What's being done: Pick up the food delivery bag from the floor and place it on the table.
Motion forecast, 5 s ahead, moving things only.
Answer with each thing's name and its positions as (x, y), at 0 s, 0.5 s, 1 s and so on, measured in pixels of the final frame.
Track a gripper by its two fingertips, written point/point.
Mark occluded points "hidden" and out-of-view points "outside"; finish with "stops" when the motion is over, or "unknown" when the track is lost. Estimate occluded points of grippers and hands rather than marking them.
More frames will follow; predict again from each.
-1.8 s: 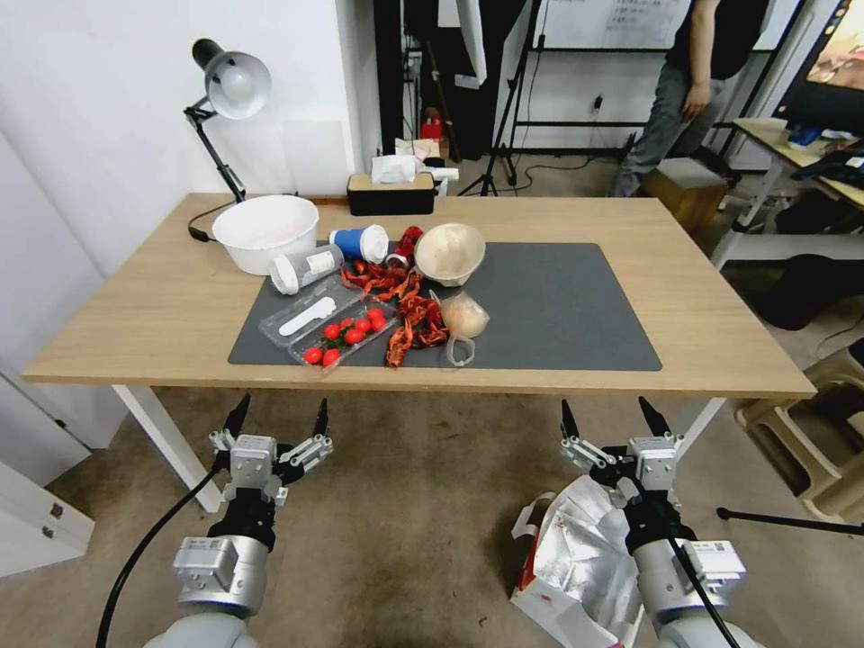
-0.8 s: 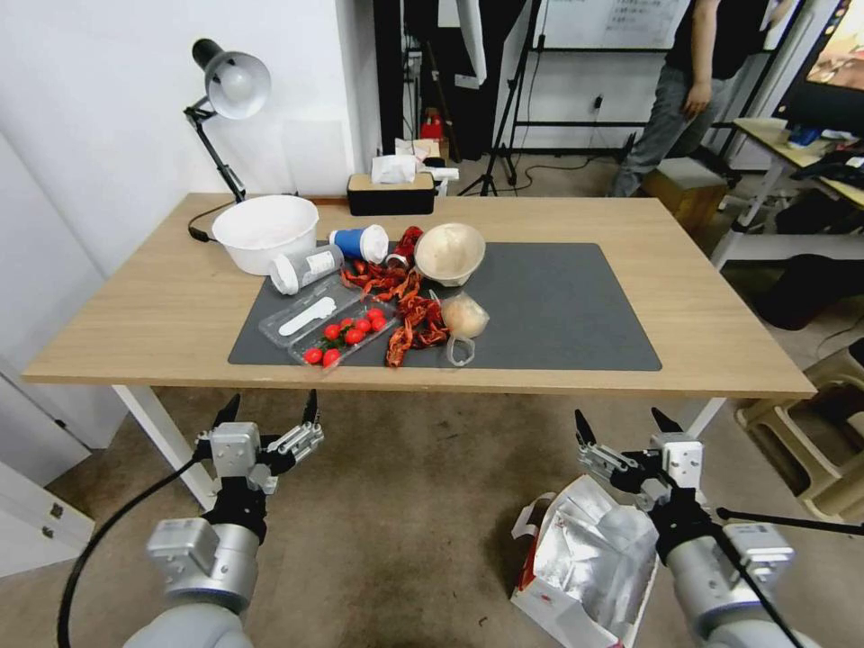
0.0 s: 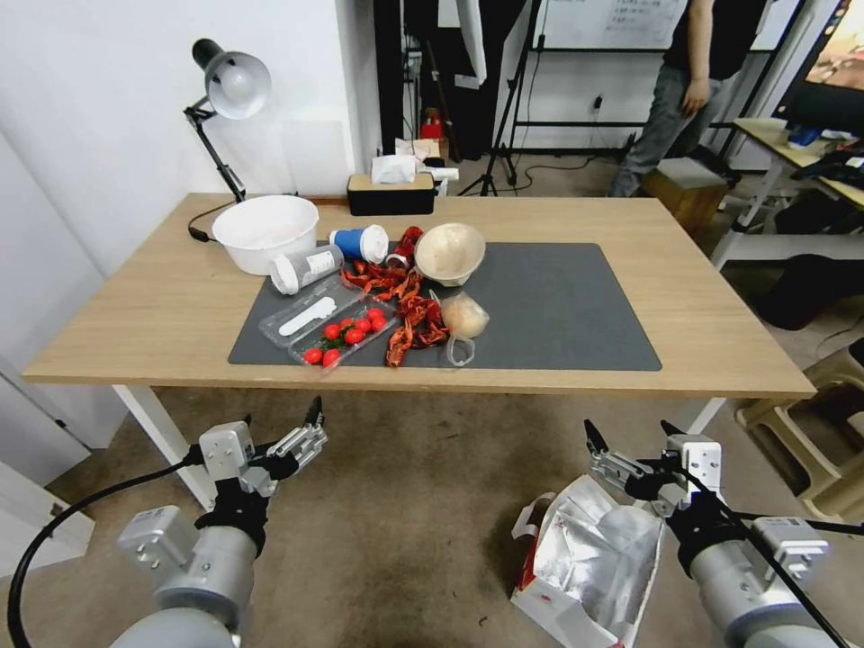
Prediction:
red and white food delivery bag: (589, 564) (589, 564) (591, 562) (594, 560) (596, 558) (598, 555) (600, 552) (603, 548) (605, 545) (608, 542) (610, 539)

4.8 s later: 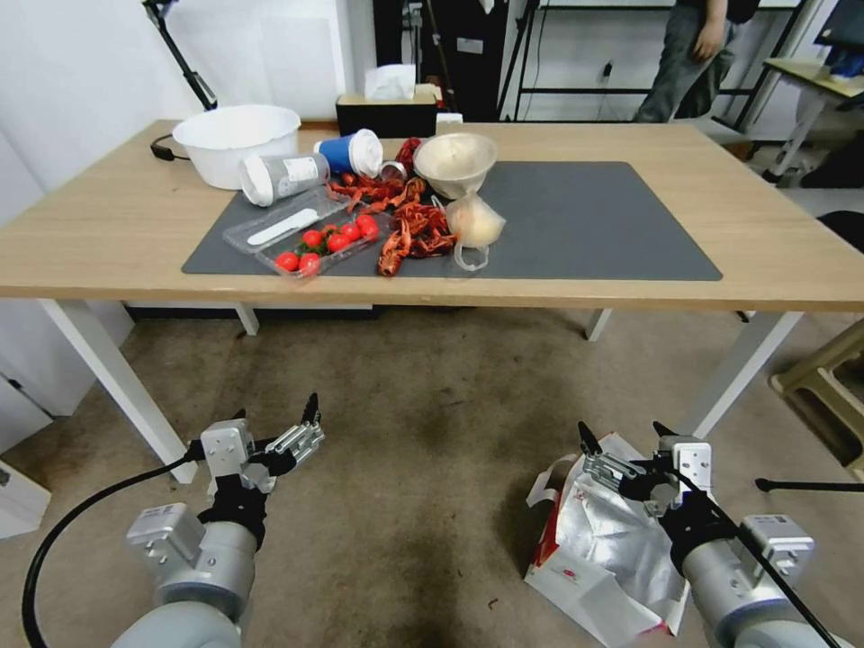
red and white food delivery bag: (609, 540) (613, 537) (617, 533) (621, 530) (626, 526) (630, 521) (636, 517) (641, 512) stops

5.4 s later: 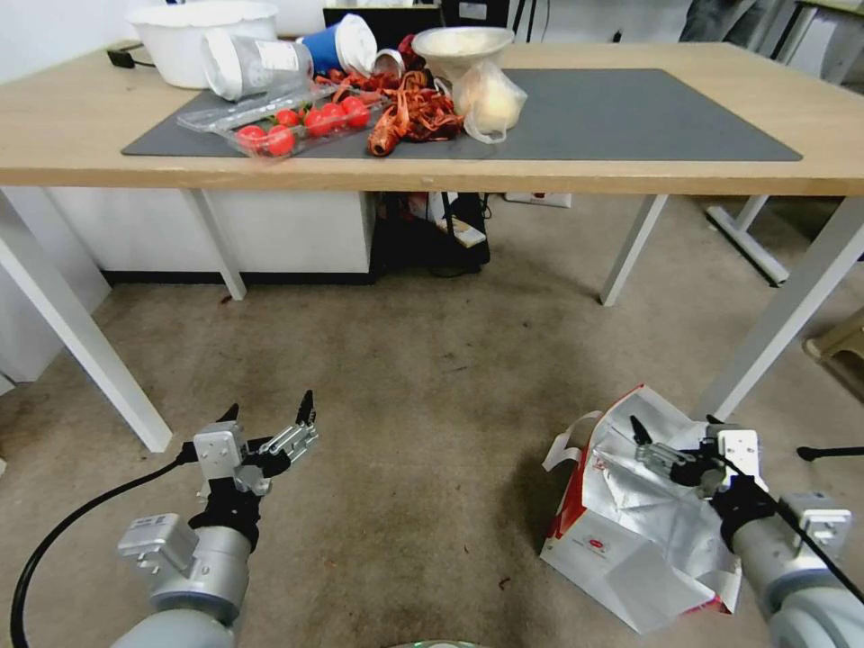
red and white food delivery bag: (647, 508) (647, 508) (647, 508) (647, 508) (647, 508) (648, 508) (640, 503) (630, 497) (601, 485) (572, 511) (566, 523)
robot's left gripper: (241, 405)/(312, 392) (239, 407)/(310, 394) (239, 409)/(310, 395) (235, 410)/(306, 396) (232, 410)/(303, 395) (228, 407)/(299, 392) (225, 407)/(297, 391) stops
robot's right gripper: (709, 418)/(635, 418) (779, 425)/(701, 422) (803, 446)/(725, 438) (781, 466)/(710, 456) (761, 469)/(714, 461) (732, 459)/(723, 457) (730, 461)/(730, 461) (677, 413)/(677, 413) (618, 374)/(618, 374) (594, 395)/(594, 395) (612, 415)/(612, 416)

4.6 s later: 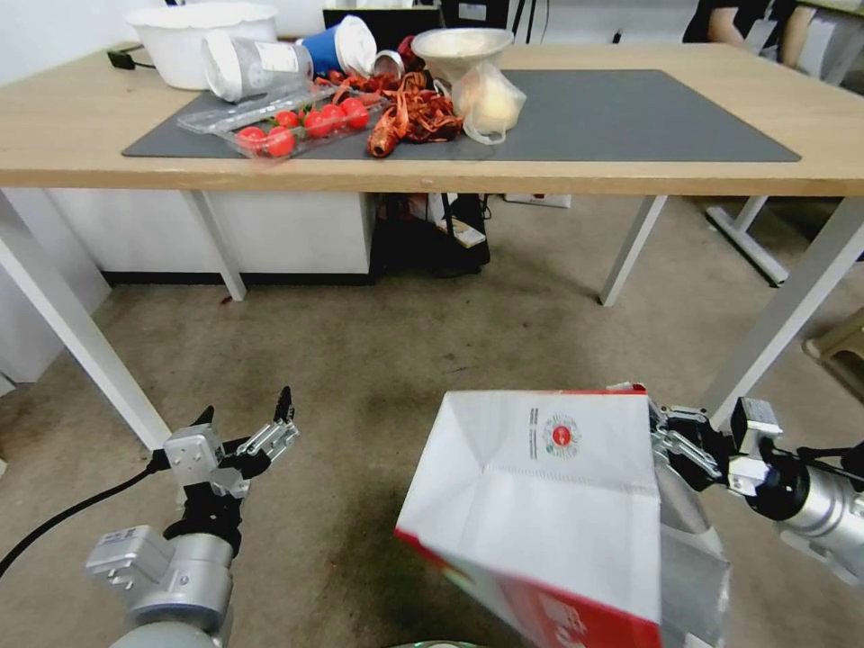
red and white food delivery bag: (567, 518) (566, 524) (563, 533) (565, 529) (566, 532) (567, 531) (567, 532) (568, 536) stops
robot's right gripper: (599, 401)/(599, 401) (613, 415)/(613, 415) (616, 418)/(616, 418) (617, 421)/(617, 421) (618, 423)/(618, 424) (618, 423)/(618, 423) (618, 424)/(618, 424) (619, 428)/(619, 428) (620, 430)/(620, 431) stops

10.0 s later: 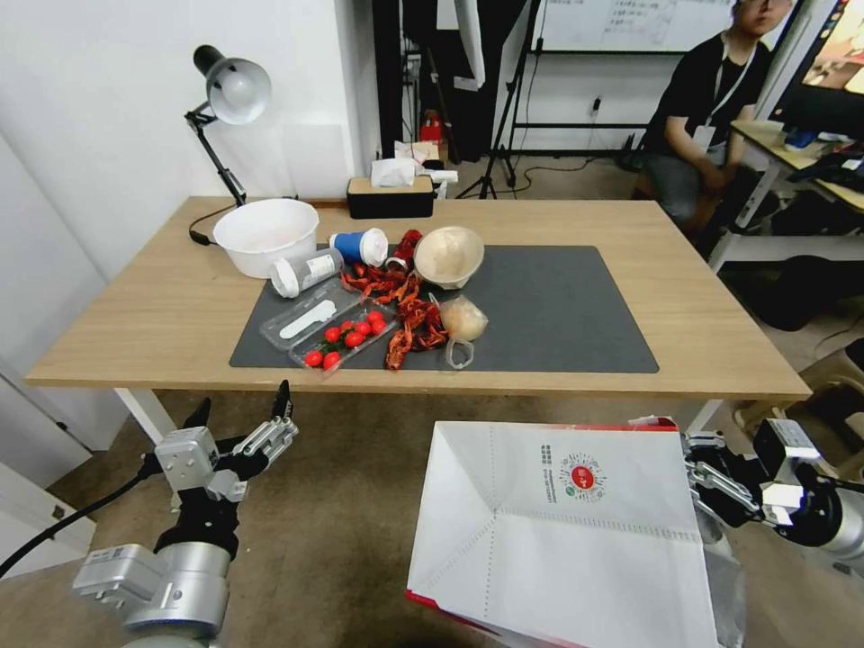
red and white food delivery bag: (574, 544) (594, 510) (642, 368) (679, 286) (684, 274) (674, 257) (669, 243) (674, 243) (661, 243) stops
robot's right gripper: (622, 442)/(622, 442) (635, 422)/(635, 422) (781, 192)/(781, 192) (804, 154)/(804, 154) (802, 168)/(802, 168) (780, 184)/(780, 184) (768, 189)/(766, 187) (789, 186)/(769, 167) (791, 192)/(754, 165) (785, 192)/(740, 174) (755, 198)/(708, 188)

